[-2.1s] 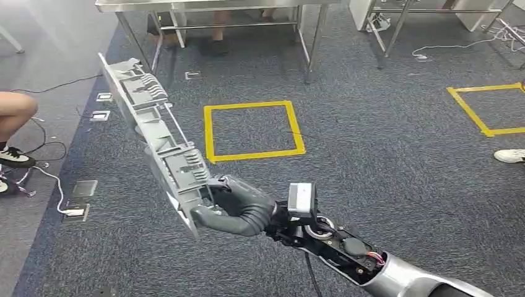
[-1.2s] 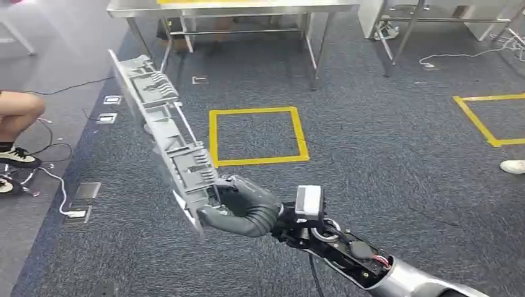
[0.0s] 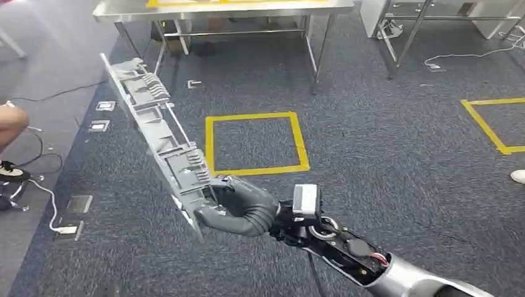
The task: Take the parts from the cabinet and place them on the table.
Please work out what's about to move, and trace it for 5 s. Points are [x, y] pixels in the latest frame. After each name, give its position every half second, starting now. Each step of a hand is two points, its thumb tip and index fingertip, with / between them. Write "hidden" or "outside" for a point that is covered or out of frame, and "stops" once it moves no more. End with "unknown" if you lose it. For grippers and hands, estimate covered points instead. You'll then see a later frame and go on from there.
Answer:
gray plastic hubcap: [156, 144] [154, 142] [170, 135] [173, 133] [177, 133] [177, 134] [175, 135] [173, 135] [181, 134] stops
right robot hand: [195, 213]/[203, 190] [193, 213]/[202, 190] [197, 200]/[208, 178] [198, 194]/[209, 174] [200, 192]/[211, 172] [199, 191]/[210, 172] [197, 192]/[208, 172] [195, 192]/[206, 172] [202, 190]/[212, 170] [197, 191]/[208, 171] [200, 191]/[212, 171]

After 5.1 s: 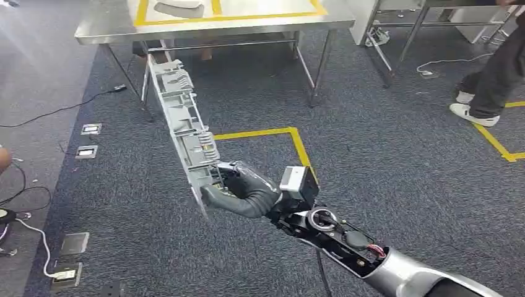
gray plastic hubcap: [181, 134] [173, 135] [180, 137] [176, 138] [187, 134] [197, 127] [210, 125] [217, 124] [218, 124] [210, 127] [201, 130]
right robot hand: [202, 190]/[213, 171] [195, 193]/[206, 173] [202, 194]/[212, 174] [198, 193]/[209, 174] [206, 190]/[217, 170] [213, 183]/[224, 164] [226, 181]/[236, 162] [232, 180]/[242, 161] [232, 180]/[242, 161] [227, 182]/[237, 163] [221, 185]/[232, 165]

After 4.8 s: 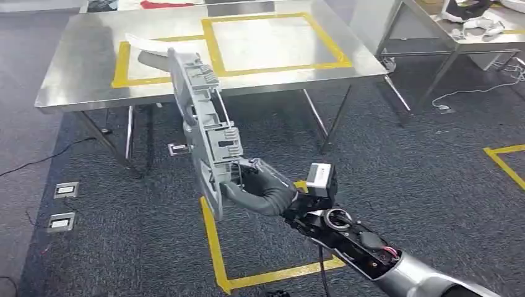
gray plastic hubcap: [202, 130] [199, 130] [197, 129] [194, 128] [208, 111] [222, 93] [225, 71] [221, 47] [217, 22] [234, 54] [261, 70]
right robot hand: [222, 185]/[233, 166] [219, 184]/[230, 165] [216, 183]/[227, 164] [213, 182]/[224, 163] [220, 165]/[230, 146] [227, 149]/[237, 129] [230, 132]/[236, 114] [231, 115]/[229, 101] [232, 98]/[223, 88] [247, 112]/[239, 104] [268, 117]/[260, 111]

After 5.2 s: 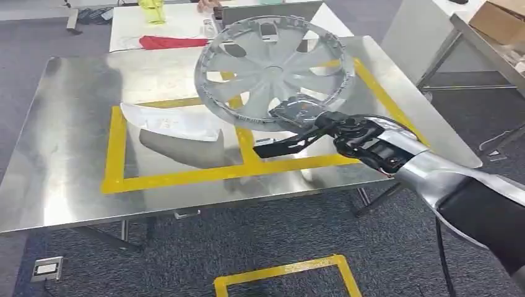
gray plastic hubcap: [275, 73] [287, 73] [300, 73] [316, 73] [337, 73] [350, 73] [335, 74] [320, 75] [315, 75] [306, 91] [304, 107]
right robot hand: [278, 117]/[269, 111] [288, 114]/[279, 108] [297, 111]/[288, 106] [309, 109]/[300, 103] [325, 106]/[316, 100] [335, 105]/[326, 97] [322, 107]/[313, 100] [310, 107]/[300, 101] [304, 107]/[295, 100] [302, 113]/[291, 98] [299, 114]/[286, 87]

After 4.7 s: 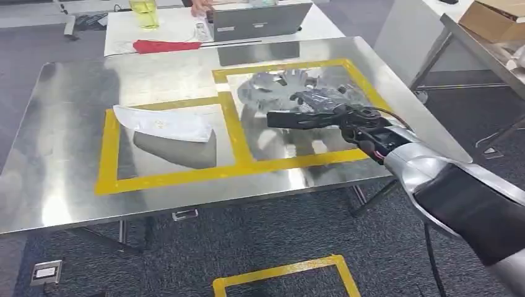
gray plastic hubcap: [301, 103] [305, 111] [306, 111] [306, 112] [306, 112] [305, 112] [308, 113] [310, 114] [313, 115] [307, 105] [300, 95]
right robot hand: [302, 117]/[290, 96] [297, 112]/[283, 80] [296, 110]/[282, 78] [294, 100]/[279, 69] [320, 77]/[300, 32] [359, 140]/[296, 58] [373, 176]/[293, 75] [379, 198]/[292, 85] [386, 221]/[291, 95] [383, 221]/[289, 99] [380, 221]/[287, 102]

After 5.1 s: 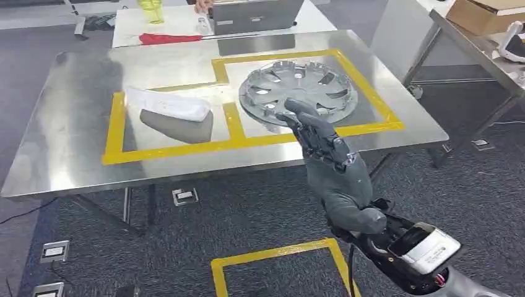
gray plastic hubcap: [299, 93] [287, 82] [275, 71] [263, 60] [259, 48] [256, 35] [268, 30] [263, 25] [260, 21] [261, 18] [262, 16]
right robot hand: [380, 221]/[286, 103] [375, 220]/[280, 105] [371, 220]/[274, 107] [367, 220]/[268, 109] [374, 210]/[281, 100] [381, 201]/[294, 91] [395, 198]/[315, 89] [395, 195]/[317, 88] [399, 186]/[327, 88] [411, 167]/[350, 91] [423, 148]/[373, 94]

